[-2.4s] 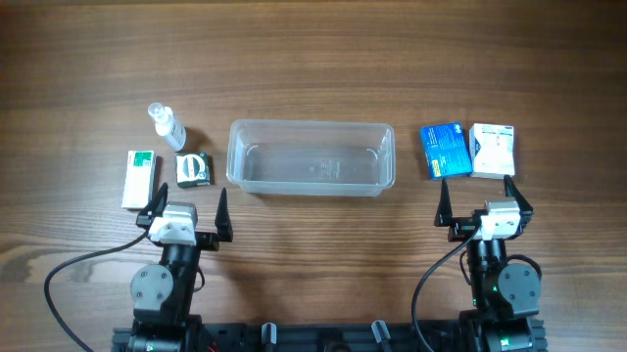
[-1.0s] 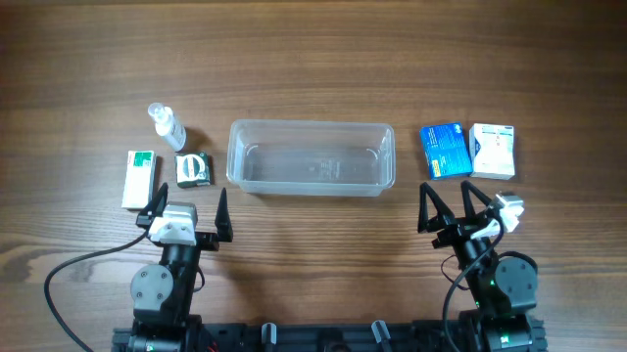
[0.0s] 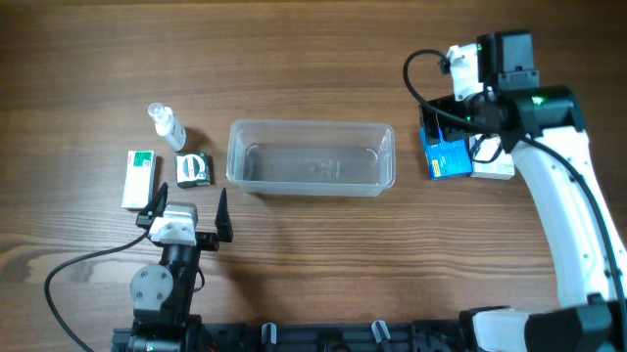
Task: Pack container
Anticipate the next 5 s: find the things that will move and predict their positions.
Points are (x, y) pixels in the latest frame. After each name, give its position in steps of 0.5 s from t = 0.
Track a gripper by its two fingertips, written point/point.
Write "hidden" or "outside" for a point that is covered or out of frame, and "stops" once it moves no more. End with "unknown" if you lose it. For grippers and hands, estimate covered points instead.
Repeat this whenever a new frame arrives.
blue box: (446, 151) (446, 151) (446, 151) (450, 146) (437, 152) (439, 142) (437, 124) (408, 112) (376, 134) (360, 150) (358, 158)
robot's right gripper: (425, 120)/(476, 105) (426, 140)/(473, 137) (423, 156)/(467, 154) (426, 156)/(470, 154) (418, 162)/(461, 161) (423, 163)/(455, 162) (420, 137)/(454, 138) (358, 127)/(396, 129) (339, 148)/(377, 150) (346, 156)/(382, 157) (350, 161)/(386, 162)

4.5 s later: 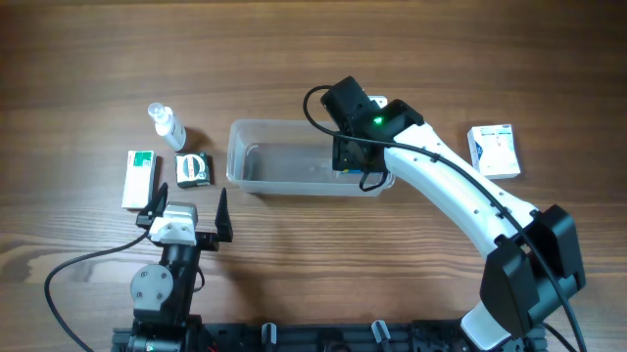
blue box: (360, 150) (358, 158) (357, 164) (357, 166) (359, 167) (361, 167) (366, 168) stops
robot's right gripper: (346, 156)/(382, 157) (350, 161)/(386, 162) (347, 163)/(388, 164) (344, 152)/(345, 152) (323, 169)/(324, 169) (334, 166)/(334, 166) (317, 137)/(328, 136) (488, 95)/(543, 110) (490, 146)/(538, 149) (470, 154)/(514, 151) (473, 158)/(515, 155)

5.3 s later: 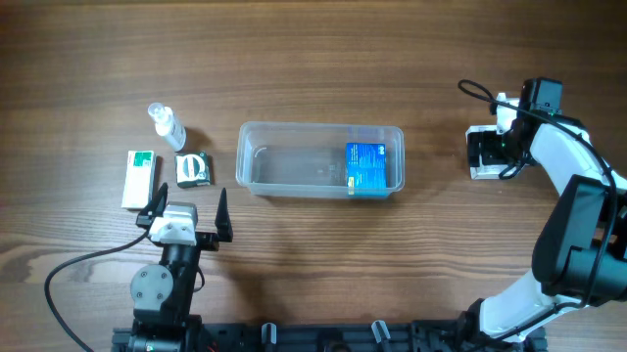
white box with blue print: (490, 152) (470, 147) (464, 147) (461, 149) (465, 152) (415, 155) (364, 159) (313, 163) (326, 165) (329, 166) (332, 165)
robot's right gripper: (471, 155)/(516, 153) (458, 154)/(493, 148) (440, 146)/(482, 138) (439, 143)/(478, 138) (446, 153)/(476, 151) (402, 96)/(435, 95) (297, 142)/(330, 140) (293, 162)/(325, 159) (305, 165)/(338, 162) (311, 163)/(343, 162) (309, 163)/(345, 161)

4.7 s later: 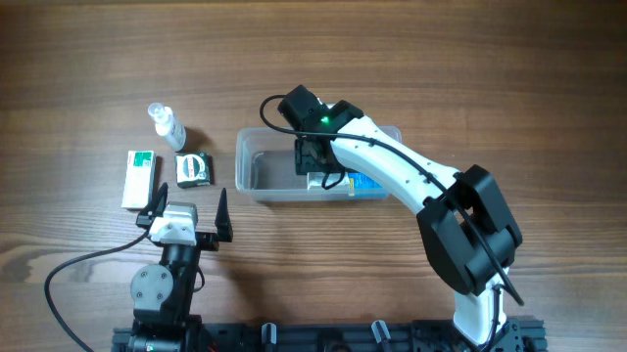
white box with blue print: (328, 166) (335, 163) (340, 161) stops
clear plastic container: (318, 163) (327, 161) (334, 158) stops
robot's left gripper: (168, 185)/(221, 189) (168, 185)/(221, 189) (168, 185)/(221, 189) (168, 185)/(221, 189) (168, 185)/(221, 189) (168, 185)/(221, 189) (168, 185)/(221, 189) (168, 185)/(221, 189) (167, 183)/(222, 189) (149, 136)/(209, 139) (170, 160)/(222, 151)
robot's right gripper: (309, 164)/(344, 161) (312, 163)/(346, 160) (321, 148)/(355, 145) (340, 150)/(341, 150) (342, 155)/(342, 155) (342, 165)/(342, 165) (417, 94)/(430, 96) (511, 91)/(565, 115) stops

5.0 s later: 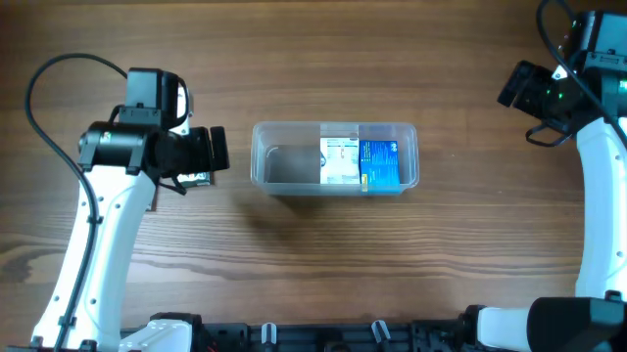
robot's left gripper: (170, 160)/(222, 151) (125, 182)/(172, 159) (148, 183)/(192, 163) (167, 171)/(210, 159) (174, 174)/(216, 167) (176, 170)/(214, 166) (179, 170)/(210, 167) (191, 170)/(217, 168) (220, 132)/(248, 130) (282, 138)/(310, 139) (292, 144)/(319, 144)

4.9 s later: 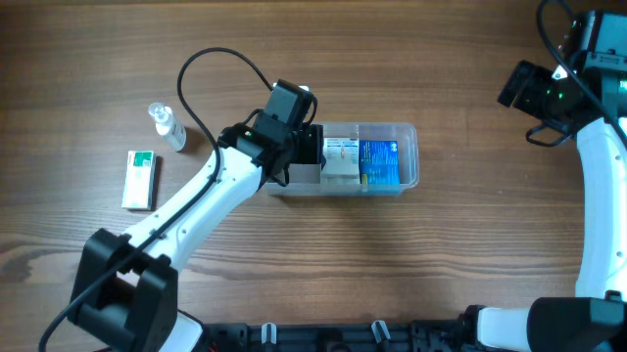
robot's left gripper: (293, 142)/(320, 142) (289, 151)/(314, 151) (291, 152)/(317, 153) (288, 158)/(318, 159) (291, 158)/(315, 159) (298, 161)/(298, 161) (286, 163)/(286, 163) (283, 152)/(290, 151) (118, 120)/(169, 98) (145, 117)/(193, 110) (154, 121)/(190, 117)

